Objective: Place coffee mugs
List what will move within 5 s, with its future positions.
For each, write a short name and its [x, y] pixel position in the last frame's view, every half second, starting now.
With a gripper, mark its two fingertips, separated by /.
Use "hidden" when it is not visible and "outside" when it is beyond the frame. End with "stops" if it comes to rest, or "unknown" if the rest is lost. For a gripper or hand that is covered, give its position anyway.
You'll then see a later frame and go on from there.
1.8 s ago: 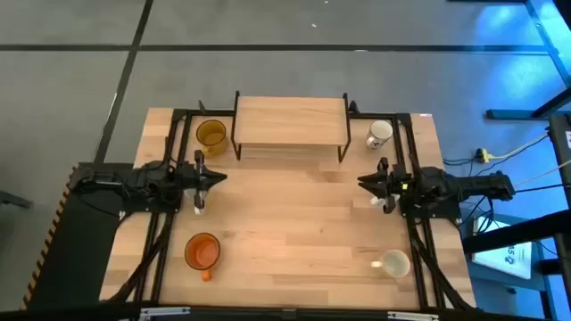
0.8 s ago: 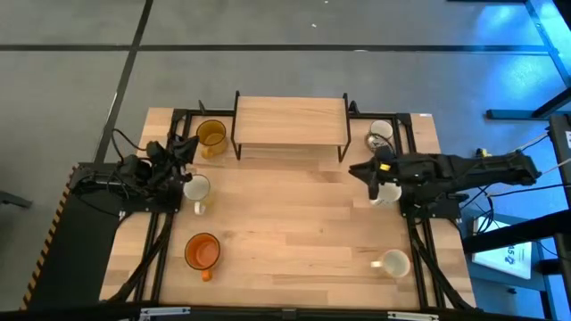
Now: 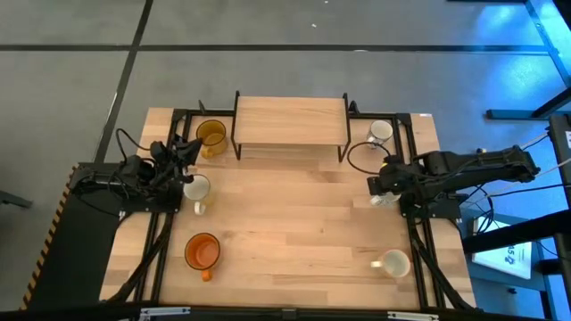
white mug with fine blue pattern: [386, 193] [386, 193] [383, 192] [354, 171] [333, 149] [336, 126] [338, 103] [338, 104] [337, 105] [336, 102] [335, 101]
robot's right gripper: [372, 190]/[383, 189] [369, 191]/[377, 190] [370, 191]/[371, 191] [341, 184]/[341, 183] [324, 147]/[324, 146] [329, 113]/[329, 112] [330, 106]/[330, 106] [330, 108]/[330, 108] [327, 109]/[331, 107] [325, 103]/[330, 100] [323, 101]/[331, 96]

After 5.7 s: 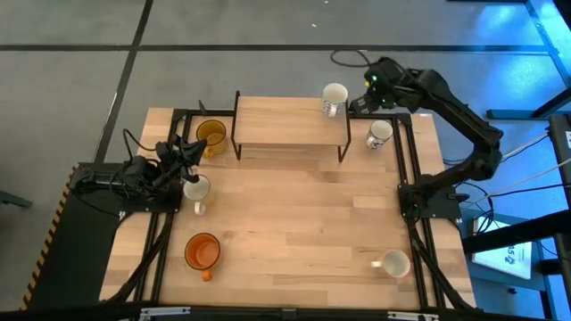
white mug with dark floral print: [379, 135] [379, 135] [379, 135] [379, 135] [381, 136] [383, 138] [374, 144] [358, 154] [342, 164] [324, 158] [305, 142]
robot's right gripper: [370, 101]/[380, 96] [375, 122]/[386, 120] [373, 129]/[383, 127] [368, 135]/[378, 133] [369, 138]/[377, 138] [372, 139]/[373, 139] [371, 144]/[372, 144] [362, 156]/[362, 156] [347, 175]/[348, 174] [316, 172]/[316, 171] [301, 151]/[302, 151]

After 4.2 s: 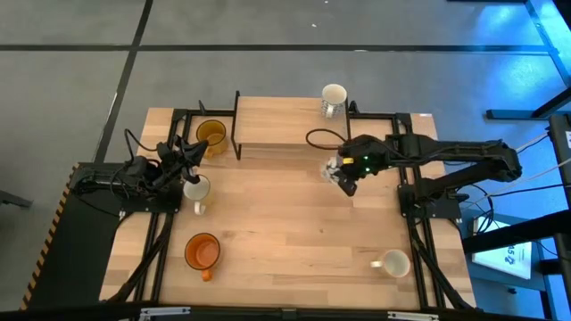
white mug with dark floral print: [335, 169] [316, 152] [300, 131] [298, 99] [305, 95] [306, 97] [305, 98] stops
robot's right gripper: [333, 174]/[334, 174] [308, 167]/[309, 167] [297, 138]/[298, 137] [296, 101]/[296, 101] [300, 100]/[300, 99] [302, 104]/[303, 104] [301, 107]/[301, 107] [299, 109]/[300, 107] [297, 108]/[301, 103] [293, 102]/[298, 99] [289, 104]/[296, 96]

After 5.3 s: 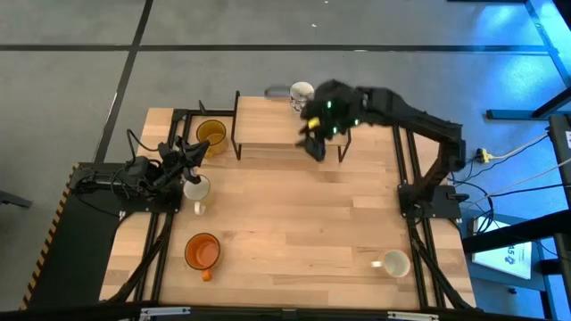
plain cream mug: [393, 264] [393, 264] [393, 264] [393, 264] [393, 262] hidden hidden hidden hidden [315, 194] [314, 194]
robot's right gripper: [296, 149]/[299, 138] [324, 208]/[329, 200] [361, 253]/[369, 248] [381, 262]/[392, 260] [377, 258]/[386, 257] [371, 253]/[372, 253] [334, 212]/[334, 212] [313, 200]/[313, 200] [312, 203]/[312, 203] [308, 205]/[309, 204] [307, 201]/[313, 191]

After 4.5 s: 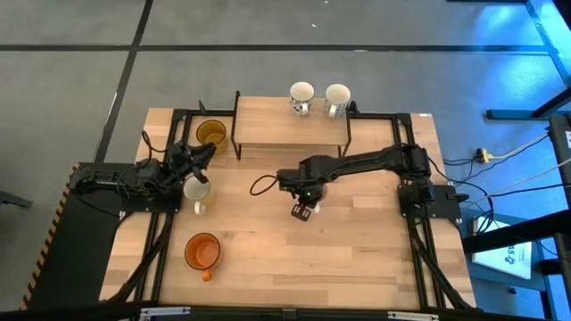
plain cream mug: [315, 194] [314, 194] [313, 193] [312, 193] [312, 192] [311, 190] [308, 191] [304, 183] [293, 181] [280, 189] [271, 197]
robot's left gripper: [214, 143]/[216, 147] [214, 143]/[216, 147] [215, 145]/[217, 148] [215, 145]/[217, 148] [215, 145]/[217, 148] [215, 145]/[217, 148] [216, 145]/[217, 148] [221, 158]/[221, 161] stops
robot's right gripper: [308, 205]/[309, 204] [307, 201]/[313, 191] [318, 211]/[327, 201] [312, 224]/[322, 217] [309, 215]/[319, 208] [309, 207]/[316, 204] [309, 206]/[311, 205] [285, 194]/[285, 194] [274, 191]/[274, 191] [264, 203]/[264, 203] [258, 216]/[258, 216]

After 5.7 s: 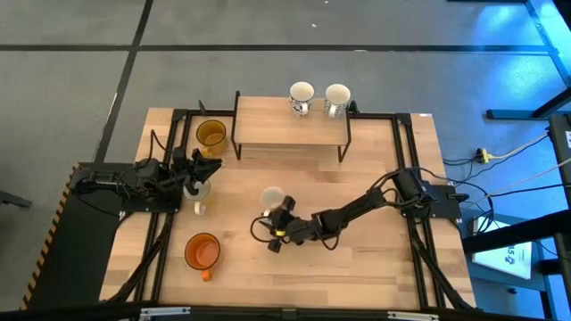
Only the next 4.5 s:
plain cream mug: [272, 200] [281, 203] [287, 201] [289, 201] [289, 201] [289, 201] [289, 199] [289, 196] [287, 194] [285, 192]
robot's right gripper: [260, 221]/[262, 215] [274, 223]/[277, 216] [278, 224]/[282, 216] [283, 226]/[287, 216] [299, 228]/[303, 218] [287, 221]/[295, 218] [289, 213]/[298, 209] [290, 211]/[299, 204] [290, 209]/[299, 203] [289, 206]/[293, 203]

